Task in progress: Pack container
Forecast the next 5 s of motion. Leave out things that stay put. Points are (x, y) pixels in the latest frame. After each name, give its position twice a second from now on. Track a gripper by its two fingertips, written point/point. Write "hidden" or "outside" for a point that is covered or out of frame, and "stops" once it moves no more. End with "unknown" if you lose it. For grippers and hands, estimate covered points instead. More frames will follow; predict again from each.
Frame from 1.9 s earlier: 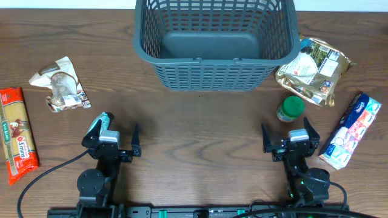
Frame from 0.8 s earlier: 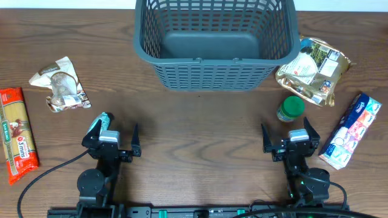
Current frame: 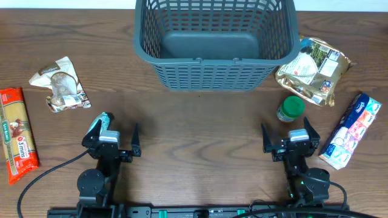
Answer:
gold foil bag: (313, 70) (313, 70) (313, 70) (313, 70) (313, 70) (313, 70) (313, 70) (312, 69) (311, 68) (340, 49) (350, 14)
robot's left gripper: (102, 121)/(135, 124) (102, 123)/(135, 125) (93, 126)/(129, 125) (89, 116)/(125, 114) (74, 121)/(111, 115) (74, 123)/(112, 117) stops
robot's right gripper: (266, 125)/(300, 119) (265, 125)/(298, 119) (267, 131)/(298, 130) (286, 131)/(325, 137) (331, 80)/(368, 102) (344, 65)/(371, 84) (325, 74)/(348, 88) (314, 75)/(328, 86) (321, 78)/(322, 78) (347, 62)/(347, 62) outside

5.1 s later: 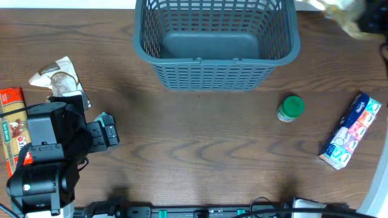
gold foil bag: (350, 6) (230, 11) (226, 24) (222, 37) (218, 47) stops
green-lidded jar: (290, 109) (290, 109) (290, 109) (290, 109) (290, 109) (290, 109) (290, 109) (291, 110) (293, 113) (296, 112) (319, 70)
robot's right gripper: outside (241, 1)/(241, 1) (229, 45)/(229, 45) (221, 33)/(246, 21) (339, 41)/(373, 64) (304, 85)/(333, 106) (290, 93)/(315, 112) (284, 103)/(307, 120) (282, 108)/(304, 125) (286, 113)/(300, 123) (316, 57)/(334, 67)

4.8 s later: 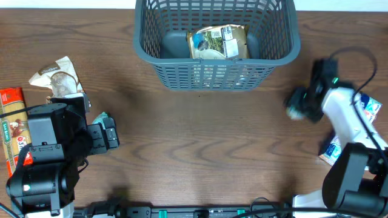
green-lidded jar: (298, 108) (350, 12) (294, 16) (261, 18) hidden (254, 45) stops
Kleenex tissue multipack: (350, 131) (350, 131) (350, 131) (350, 131) (350, 131) (350, 131) (350, 131) (350, 131) (349, 130) (348, 129) (355, 101)
robot's right gripper: (292, 98)/(308, 107) (328, 10)/(351, 17) (258, 12)/(279, 7) (243, 40)/(259, 37) (237, 49)/(263, 45) (264, 11)/(299, 12) (387, 38)/outside (374, 103)/outside (351, 114)/(374, 136) (337, 124)/(353, 139) (341, 123)/(342, 124)

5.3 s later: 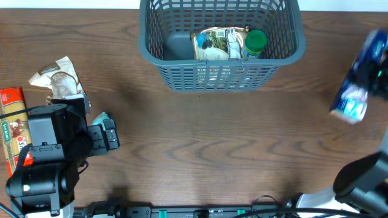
Kleenex tissue multipack: (363, 77) (324, 22) (246, 18) (186, 32) (197, 34) (207, 40) (200, 50) stops
robot's right gripper: (358, 78)/(360, 80) outside outside (189, 40)/(189, 38) (205, 41)/(206, 39) (209, 51)/(210, 49) (196, 66)/(207, 40) outside outside (314, 16)/(314, 16) (307, 18)/(307, 18)

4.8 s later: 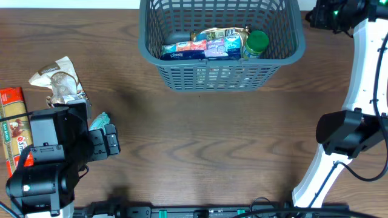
grey plastic basket: (221, 43) (221, 43) (219, 43) (211, 43) (202, 43) stops
gold foil bag: (219, 49) (219, 49) (218, 49) (213, 49) (206, 49) stops
green-lidded jar: (256, 45) (256, 45) (255, 45) (248, 46) (241, 46) stops
Kleenex tissue multipack: (201, 49) (201, 49) (200, 49) (193, 49) (186, 49) stops
robot's left gripper: (77, 136)/(114, 131) (77, 136)/(114, 131) (77, 136)/(114, 131) (77, 136)/(114, 132) (77, 136)/(114, 131) (51, 119)/(97, 113) (40, 78)/(86, 75) (41, 110)/(79, 104) (74, 126)/(105, 125) (80, 126)/(108, 129) (88, 132)/(108, 134)
robot's right gripper: (310, 17)/(310, 17) (303, 19)/(303, 19) (300, 21)/(300, 21) (294, 21)/(294, 21) (282, 22)/(297, 20) (308, 34)/(338, 44) (310, 36)/(341, 47) (312, 33)/(342, 44) stops

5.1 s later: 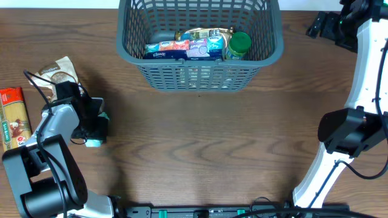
small teal packet: (96, 130) (95, 130) (69, 59) hidden (177, 29) (170, 31) (165, 32) stops
robot's left gripper: (90, 132)/(105, 134) (95, 134)/(97, 134) (72, 51)/(76, 51) outside (176, 24)/(177, 26) (168, 25)/(180, 51) outside/(141, 2) outside/(11, 36) (19, 79)/(49, 65) (39, 90)/(67, 79) (48, 98)/(75, 87)

